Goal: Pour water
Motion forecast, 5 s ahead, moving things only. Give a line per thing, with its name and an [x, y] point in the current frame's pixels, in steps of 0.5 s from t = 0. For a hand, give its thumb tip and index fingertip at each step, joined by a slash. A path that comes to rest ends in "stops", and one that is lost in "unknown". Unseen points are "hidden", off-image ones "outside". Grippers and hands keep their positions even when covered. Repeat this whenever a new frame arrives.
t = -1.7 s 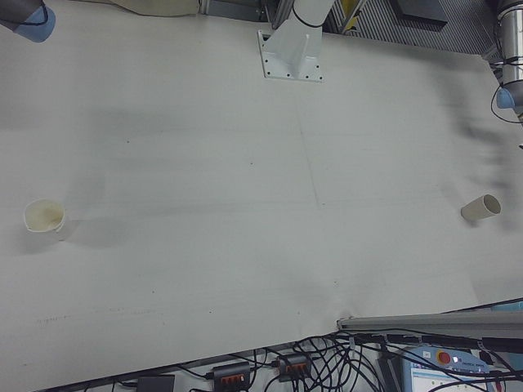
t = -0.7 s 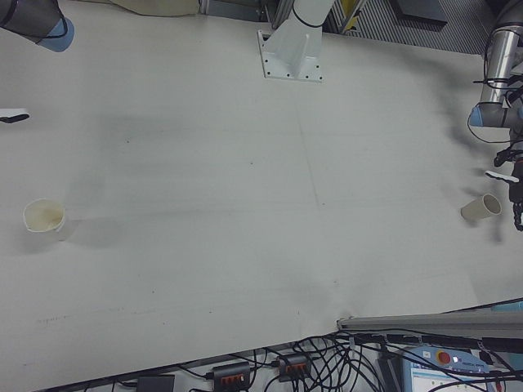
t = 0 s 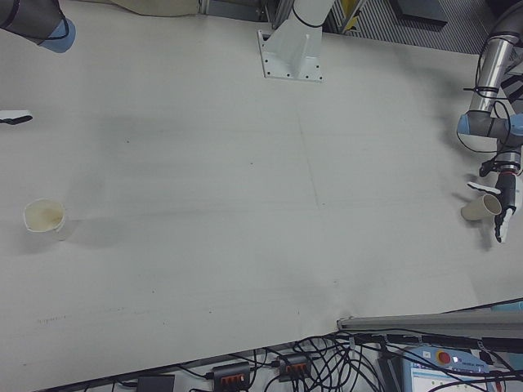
white paper cup stack: [48, 220] [48, 220] [48, 220] [48, 220] [48, 220] [48, 220] [48, 220] [48, 220] [41, 219] [30, 218] [26, 208]
beige paper cup: [480, 207] [481, 207] [482, 207] [484, 207] [490, 206] [495, 204] [501, 203] [501, 203] [501, 203] [500, 203] [471, 203]
left robot hand: [33, 117]/[0, 222] [29, 117]/[0, 223] [25, 118]/[0, 223] [21, 121]/[0, 225] [20, 143]/[0, 233] [18, 165]/[0, 241] [18, 186]/[1, 249] [55, 194]/[27, 255] [65, 203]/[38, 246] [56, 215]/[38, 229] [56, 213]/[36, 216]
right robot hand: [467, 184]/[502, 238] [467, 189]/[495, 230] [466, 194]/[488, 222] [467, 198]/[483, 215] [472, 199]/[487, 213] [478, 199]/[492, 211] [483, 199]/[496, 210] [483, 199]/[496, 210] [483, 199]/[496, 210] [482, 199]/[495, 209] [454, 199]/[464, 210]

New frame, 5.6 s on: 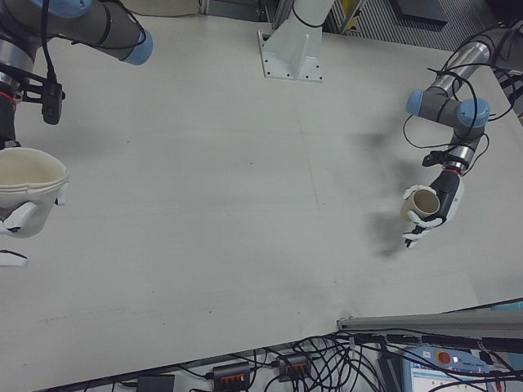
white paper cup stack: [25, 191] [126, 161] [227, 132] [289, 120] [265, 126] [153, 137] [42, 149] hidden [1, 235] [1, 239] [2, 243]
beige paper cup: [420, 205] [378, 182] [335, 158] hidden hidden hidden [429, 183] [459, 184] [469, 184] stops
left robot hand: [60, 204]/[34, 205] [151, 165]/[146, 185] [241, 125]/[257, 165] [300, 112]/[324, 156] [280, 123]/[295, 154] [178, 144]/[170, 154] [77, 165]/[46, 154] outside [20, 238]/[0, 248] [28, 226]/[0, 259] [37, 211]/[0, 271]
right robot hand: [404, 198]/[409, 212] [359, 176]/[364, 192] [315, 154]/[319, 173] [300, 145]/[304, 165] [321, 149]/[325, 168] [362, 161]/[368, 177] [404, 173]/[410, 185] [444, 178]/[451, 188] [453, 178]/[461, 188] stops

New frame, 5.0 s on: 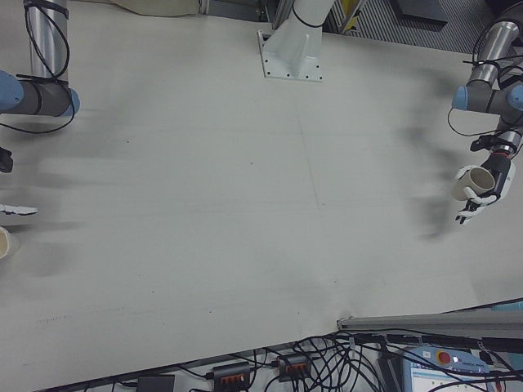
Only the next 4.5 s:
beige paper cup: [473, 183] [481, 184] [488, 185] [495, 186] [491, 196] [490, 199] [490, 198] [489, 198] stops
left robot hand: [38, 211]/[0, 271] [34, 196]/[0, 267] outside outside [46, 191]/[0, 298] [54, 187]/[0, 305] [66, 182]/[1, 315] [64, 181]/[1, 313] stops
right robot hand: [456, 178]/[465, 188] [464, 179]/[473, 189] [472, 179]/[481, 190] [479, 180]/[489, 191] [475, 191]/[485, 201] [474, 190]/[483, 205] [475, 183]/[483, 206] [488, 180]/[497, 212] [500, 177]/[511, 217] [511, 174]/[521, 222]

